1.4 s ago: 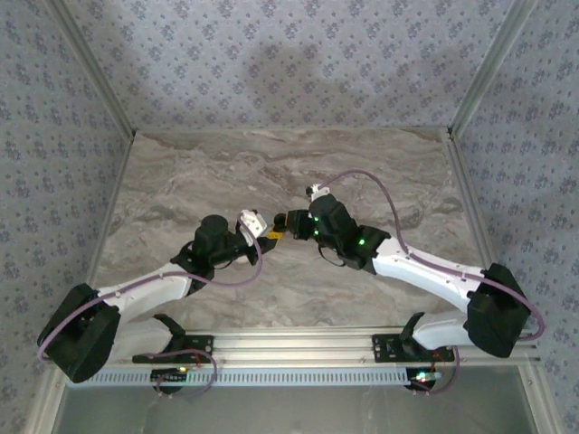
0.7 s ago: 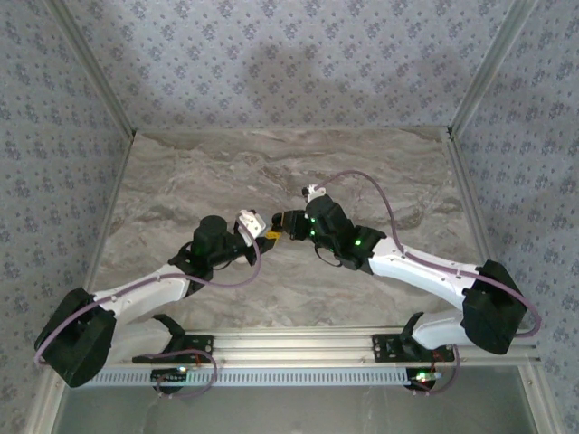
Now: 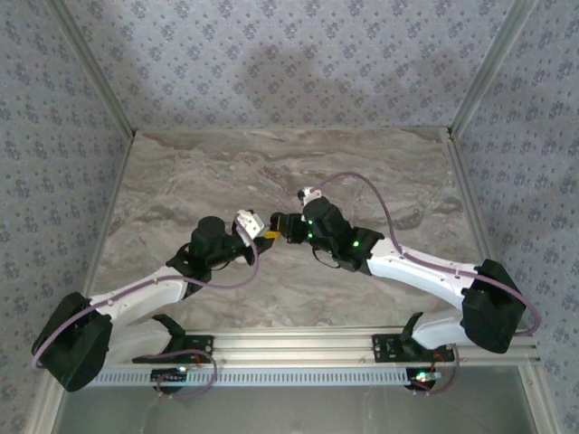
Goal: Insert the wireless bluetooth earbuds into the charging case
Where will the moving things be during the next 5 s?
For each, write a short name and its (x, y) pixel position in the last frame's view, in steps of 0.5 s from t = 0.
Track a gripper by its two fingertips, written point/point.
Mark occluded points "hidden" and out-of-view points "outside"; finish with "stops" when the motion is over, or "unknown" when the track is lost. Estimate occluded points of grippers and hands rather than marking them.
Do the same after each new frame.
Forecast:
black charging case: (277, 221) (276, 221) (275, 221) (273, 220) (270, 218) (253, 215) (241, 213) stops
robot's left gripper: (274, 228)/(277, 232) (273, 228)/(276, 232) (272, 228)/(275, 232) (272, 227)/(274, 230) (270, 227)/(273, 231) (247, 223)/(250, 225) (239, 222)/(243, 224) stops
robot's right gripper: (281, 220)/(286, 220) (279, 220)/(285, 220) (276, 220)/(284, 220) (275, 221)/(290, 220) (282, 210)/(297, 210) (296, 209)/(311, 210) (284, 213)/(297, 210) (280, 222)/(291, 219) (284, 231)/(294, 228) (290, 215)/(300, 212) (287, 222)/(297, 217)

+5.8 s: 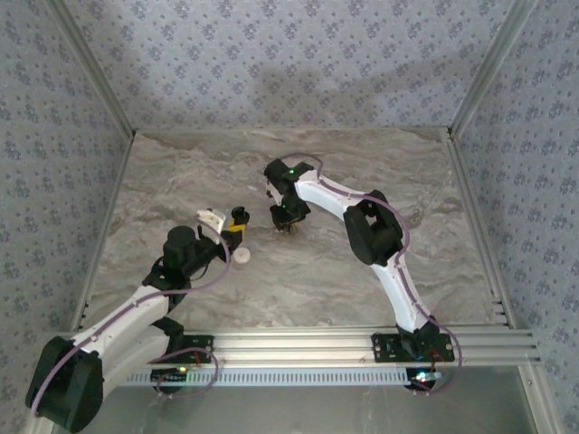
black charging case: (240, 215) (240, 216) (240, 216) (242, 218) (254, 223) (272, 219) (279, 219) stops
robot's left gripper: (239, 224)/(242, 226) (239, 224)/(242, 226) (239, 224)/(242, 227) (240, 226)/(243, 228) (252, 231)/(255, 233) (270, 225)/(272, 228) (277, 226)/(279, 229) stops
robot's right gripper: (283, 227)/(291, 224) (284, 227)/(291, 224) (286, 227)/(292, 224) (289, 227)/(293, 225) (292, 205)/(296, 203) (297, 199)/(302, 197) (287, 207)/(291, 204) (281, 209)/(285, 206) (280, 212)/(283, 208) (280, 211)/(283, 207) (279, 206)/(282, 202)

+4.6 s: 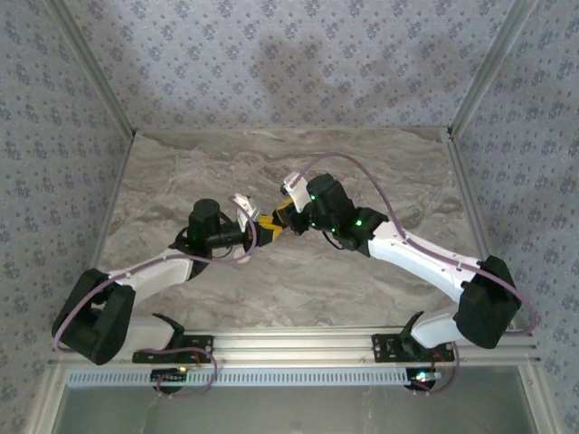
black charging case: (280, 219) (280, 218) (280, 217) (280, 216) (282, 218) (285, 220) (286, 219) (290, 222) (295, 228) (300, 234) (300, 238)
robot's left gripper: (278, 225)/(280, 228) (278, 224)/(280, 227) (279, 224)/(280, 227) (278, 224)/(280, 227) (278, 223)/(280, 227) (283, 225)/(284, 228) (283, 224)/(284, 228) (294, 214)/(295, 217) (303, 223)/(306, 224) (301, 238)/(304, 237) (295, 243)/(301, 242)
robot's right gripper: (280, 209)/(284, 206) (279, 206)/(283, 203) (279, 213)/(283, 210) (276, 218)/(284, 210) (286, 210)/(298, 199) (281, 211)/(291, 204) (288, 214)/(292, 208) (322, 203)/(332, 202) (350, 216)/(362, 220) (354, 220)/(366, 224) (355, 221)/(368, 224)

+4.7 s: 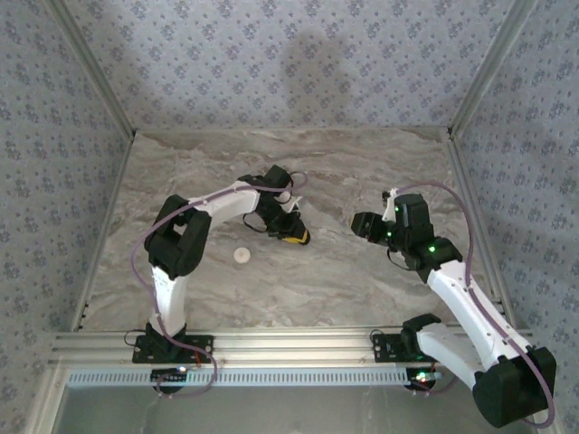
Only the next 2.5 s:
robot's left gripper: (299, 241)/(303, 241) (289, 243)/(298, 243) (260, 222)/(274, 222) (165, 217)/(197, 211) (150, 226)/(181, 217) (160, 211)/(190, 206)
robot's right gripper: (354, 221)/(366, 224) (356, 221)/(368, 224) (356, 219)/(381, 223) (389, 211)/(421, 217) (386, 209)/(416, 212) (385, 206)/(416, 208)

